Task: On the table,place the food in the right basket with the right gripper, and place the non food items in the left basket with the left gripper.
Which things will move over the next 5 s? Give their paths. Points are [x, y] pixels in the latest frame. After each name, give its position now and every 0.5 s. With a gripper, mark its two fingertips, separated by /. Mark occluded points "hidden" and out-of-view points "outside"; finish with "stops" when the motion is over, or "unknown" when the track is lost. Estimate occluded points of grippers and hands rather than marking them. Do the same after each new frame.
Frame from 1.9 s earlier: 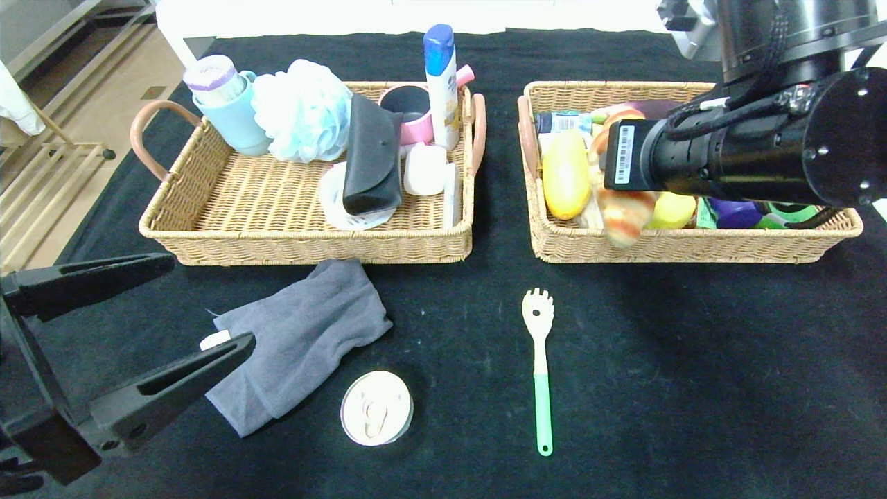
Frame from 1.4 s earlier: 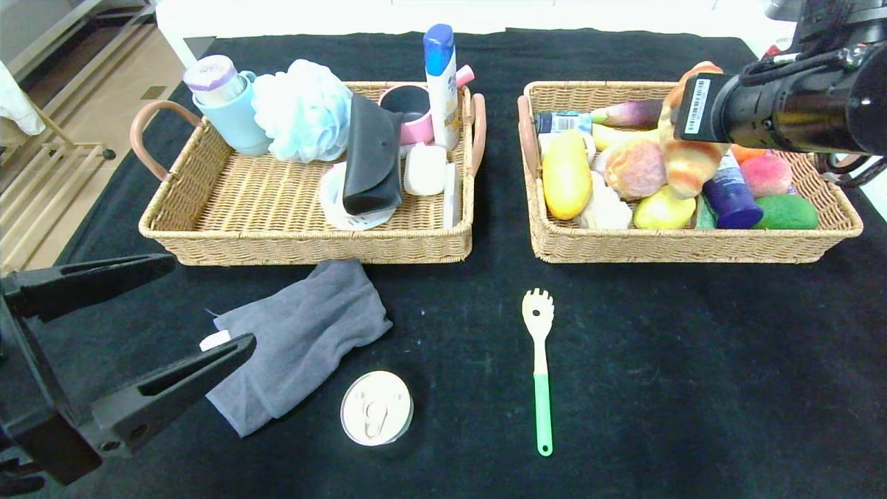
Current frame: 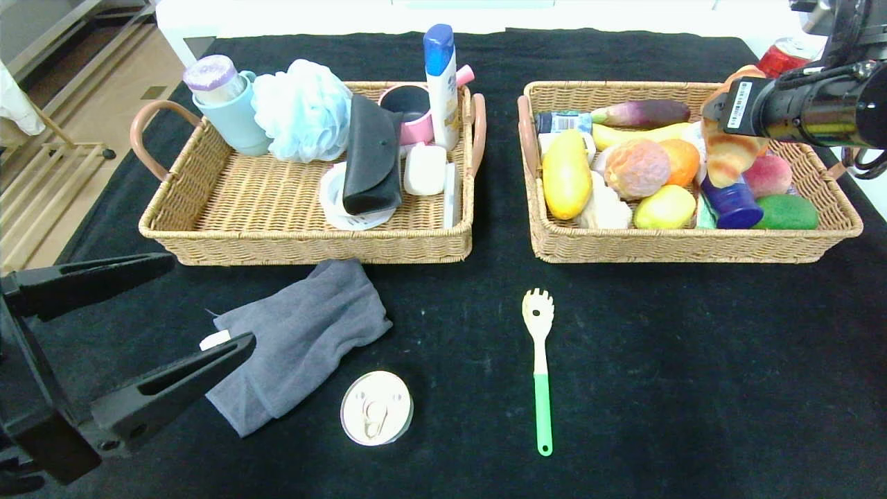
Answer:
croissant: [733, 126] [735, 121] [715, 133] stops
left gripper: [176, 259]/[255, 340] [177, 261]/[256, 342] [177, 262]/[256, 344] [180, 262]/[259, 343] [183, 262]/[262, 343] [185, 265]/[265, 344] [187, 276]/[269, 348] [197, 286]/[277, 352] [238, 298]/[297, 350] [272, 308]/[314, 349] [279, 312]/[321, 354]
right gripper: [715, 94]/[701, 115] [719, 85]/[701, 111] [722, 79]/[696, 107] [687, 142]/[651, 181] [652, 205]/[605, 254] [632, 253]/[579, 313] [642, 270]/[592, 343] [651, 283]/[604, 365] [658, 278]/[612, 359] [665, 274]/[619, 354] [669, 272]/[624, 351]

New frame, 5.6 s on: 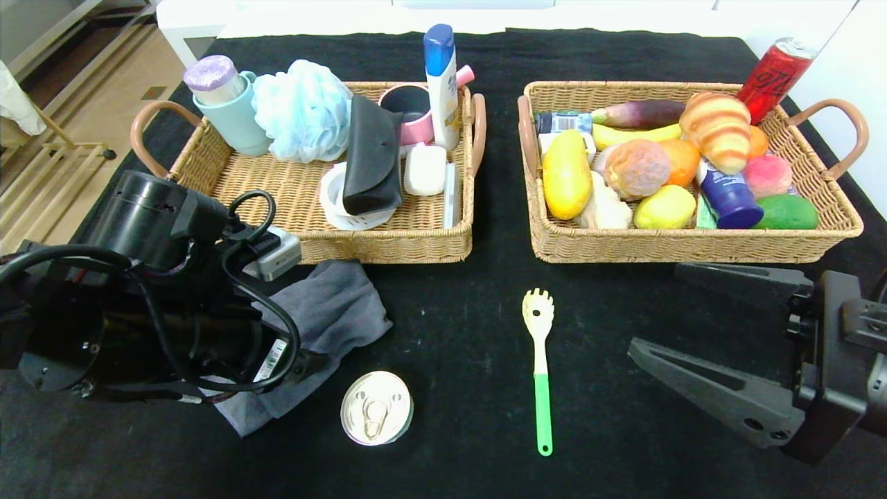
grey towel: [294, 342] [293, 342] [291, 342] [291, 342] [290, 338] [284, 311] [270, 259] [271, 186] [276, 112] [293, 117] [311, 128]
left gripper: [287, 316]/[328, 360] [289, 327]/[319, 358] [291, 342]/[301, 352] [290, 339]/[299, 350] [287, 334]/[296, 345] [274, 308]/[283, 318] [258, 251]/[266, 260] [253, 185]/[260, 195] [281, 94]/[287, 104] [303, 101]/[309, 111] [320, 110]/[325, 120]

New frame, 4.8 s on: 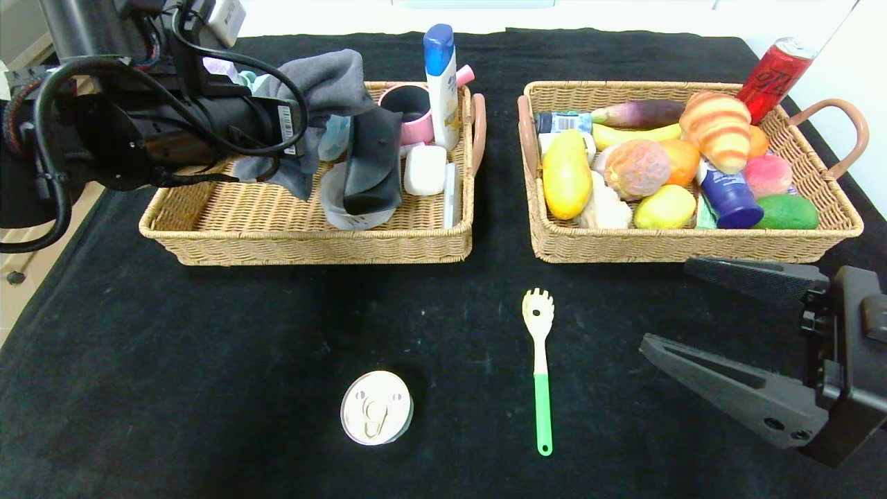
grey towel: [304, 119] [321, 142] [327, 150] stops
left gripper: [316, 105]/[322, 115] [325, 117]/[331, 126] [323, 112]/[341, 133] [334, 123]/[362, 154] [368, 169]/[398, 203] [423, 232]/[460, 258] [464, 282]/[510, 300] [488, 323]/[540, 337] [505, 356]/[561, 367] [511, 367]/[563, 379] [524, 374]/[554, 380]
right gripper: [685, 263]/[642, 342] [688, 261]/[644, 338] [691, 261]/[646, 337] [692, 261]/[647, 338] [688, 262]/[645, 340] [696, 254]/[648, 326] [720, 232]/[665, 294] [749, 205]/[689, 254] [766, 189]/[704, 230] stops

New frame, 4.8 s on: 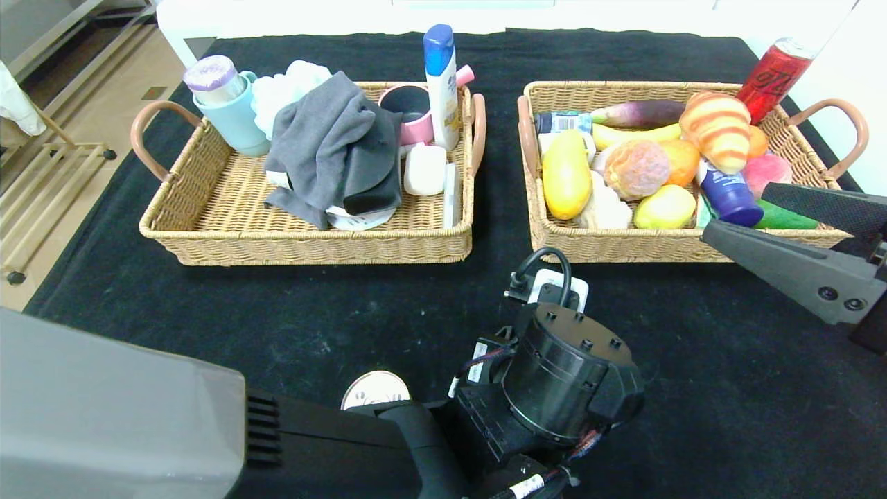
pasta spoon with green handle: hidden hidden hidden hidden hidden [452, 231] [438, 205] [420, 172] [402, 139] [421, 142] [439, 145]
left gripper: [514, 371]/[563, 383] [534, 376]/[546, 378] [533, 375]/[546, 377] [529, 367]/[542, 369] [506, 315]/[519, 318] [457, 245]/[469, 247] [432, 204]/[444, 206] [414, 172]/[427, 173] [396, 140]/[409, 140] [393, 142]/[420, 140] [390, 143]/[431, 140]
right gripper: [764, 191]/[701, 233] [760, 193]/[698, 235] [761, 193]/[700, 234] [766, 188]/[705, 224] [755, 194]/[696, 230] [751, 199]/[690, 237] [749, 202]/[688, 241] [747, 204]/[688, 244] stops

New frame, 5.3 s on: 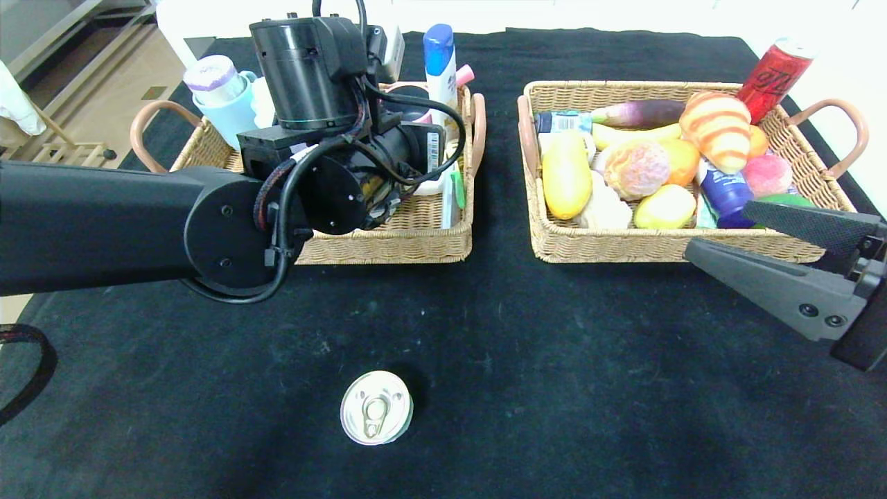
pull-tab tin can: [376, 408] [376, 408] [376, 408] [376, 408] [376, 408] [376, 408] [376, 407] [378, 405] [384, 402] [409, 392] [486, 365]
left gripper: [388, 144]/[438, 140] [380, 207]/[431, 217] [371, 271]/[425, 295] [363, 331]/[418, 369] [355, 348]/[415, 395] [348, 366]/[411, 421] [347, 374]/[408, 431] [351, 379]/[406, 432] [358, 378]/[411, 430] [383, 368]/[435, 420] [460, 341]/[513, 391]

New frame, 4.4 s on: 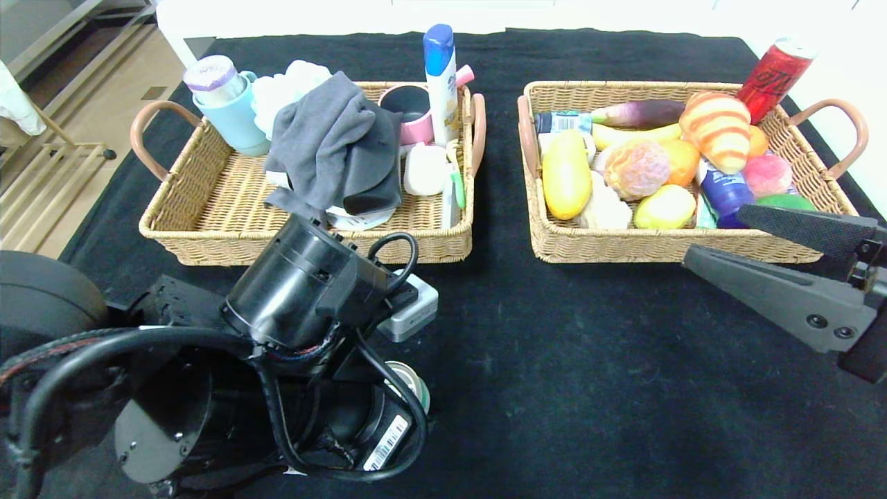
pull-tab tin can: [394, 398] [471, 371] [548, 344] [580, 337] [581, 345] stops
left gripper: [367, 373]/[420, 426] [445, 346]/[498, 397] [522, 320]/[576, 368] [554, 315]/[608, 361] [555, 324]/[609, 368] [553, 326]/[614, 373] [543, 313]/[629, 377] [531, 309]/[616, 381] [447, 324]/[536, 403] [391, 331]/[478, 413] [354, 332]/[435, 415]
right gripper: [739, 213]/[683, 256] outside outside outside outside [886, 166]/[837, 207] [886, 168]/[843, 208] [884, 178]/[850, 217] [866, 206]/[815, 242] [816, 230]/[760, 265] [743, 250]/[691, 286]

